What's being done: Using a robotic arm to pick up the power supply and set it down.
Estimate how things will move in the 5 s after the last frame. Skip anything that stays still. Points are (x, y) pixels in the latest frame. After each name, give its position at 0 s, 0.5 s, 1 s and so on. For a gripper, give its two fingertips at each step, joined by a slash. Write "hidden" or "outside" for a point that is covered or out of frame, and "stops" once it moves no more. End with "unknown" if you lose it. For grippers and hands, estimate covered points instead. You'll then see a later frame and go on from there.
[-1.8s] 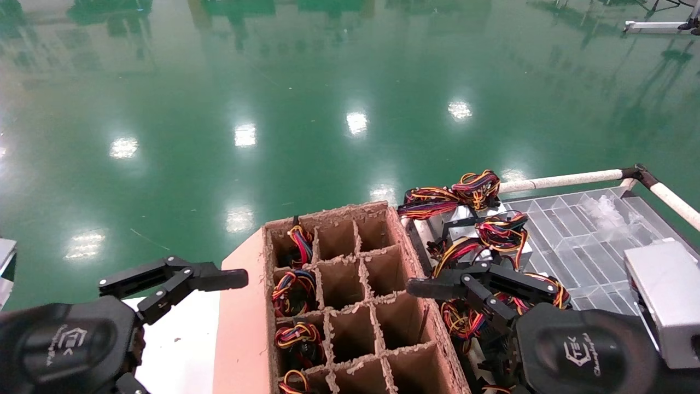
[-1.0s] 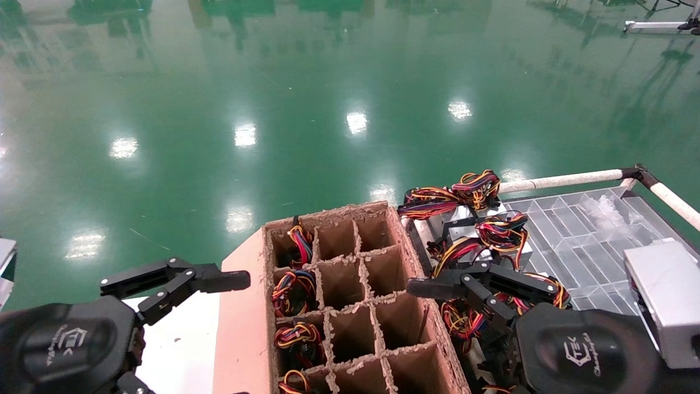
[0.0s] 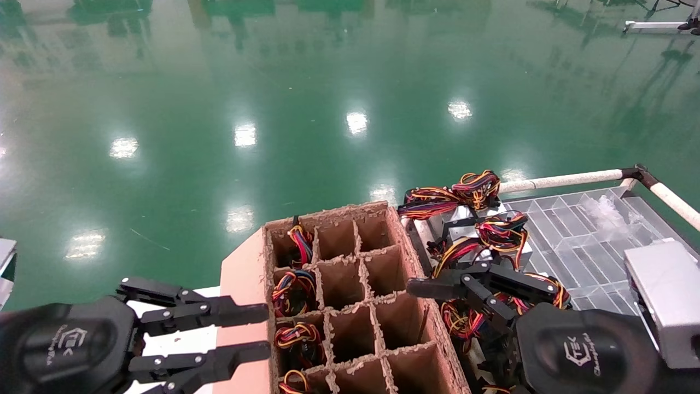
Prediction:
grey power supply with coloured cables: (302, 258) (302, 258) (302, 258) (302, 258) (302, 258) (302, 258) (302, 258) (303, 258) (305, 255) (310, 245) (330, 201)
robot's left gripper: (264, 351)/(264, 305) (267, 333)/(267, 321) (267, 331)/(267, 323) (265, 345)/(265, 310) (255, 374)/(257, 289) outside/(249, 278) stops
robot's right gripper: outside/(414, 305) (404, 392)/(410, 297) (348, 296)/(368, 241) (294, 244)/(321, 207) (291, 248)/(317, 216) (290, 255)/(315, 228) (292, 253)/(307, 237) (294, 252)/(305, 241) (301, 247)/(309, 240) (310, 231)/(313, 229) (293, 192)/(295, 191)

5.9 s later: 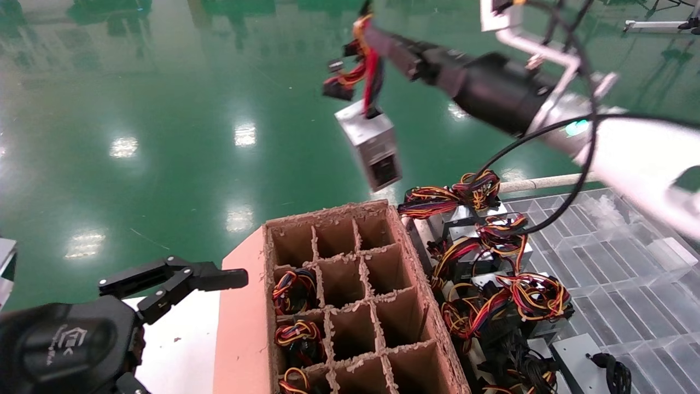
grey power supply with coloured cables: (366, 123) (422, 124) (477, 125) (533, 126) (526, 147) (519, 168) (514, 179) (510, 174) (507, 169) (521, 183) (530, 193)
robot's right gripper: (368, 49)/(370, 49) (469, 23)/(471, 22) (536, 38)/(538, 37) (573, 35)/(575, 34) (566, 67)/(569, 66) (530, 109)/(532, 108) (532, 128)/(534, 128) (540, 135)/(542, 134) (527, 117)/(529, 117) (549, 131)/(551, 131) (575, 141)/(577, 142)

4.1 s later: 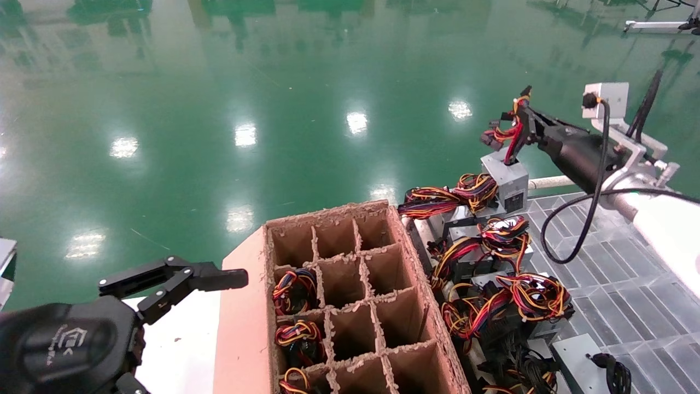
grey power supply with coloured cables: (506, 169) (525, 187) (532, 195) (536, 193) (522, 171) (513, 189) (527, 184) (529, 182) (520, 180) (525, 185) (541, 200)
robot's right gripper: (528, 117)/(530, 117) (554, 134)/(557, 134) (580, 142)/(582, 142) (583, 131)/(585, 132) (552, 119)/(554, 119) (544, 144)/(546, 145) (568, 133)/(570, 134) (554, 128)/(555, 129) (555, 146)/(556, 147) (577, 167)/(579, 167) (607, 176)/(609, 177)

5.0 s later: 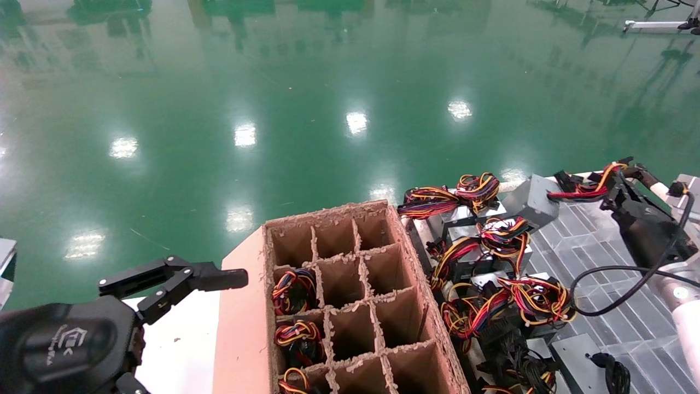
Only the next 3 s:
grey power supply with coloured cables: (541, 200) (544, 209) (542, 210) (527, 197) (518, 193) stops
robot's right gripper: (607, 176)/(609, 177) (612, 162)/(614, 163) (591, 152)/(593, 152) (552, 145)/(554, 145) (544, 153)/(547, 152) (540, 153)/(555, 152) (533, 154)/(566, 152)

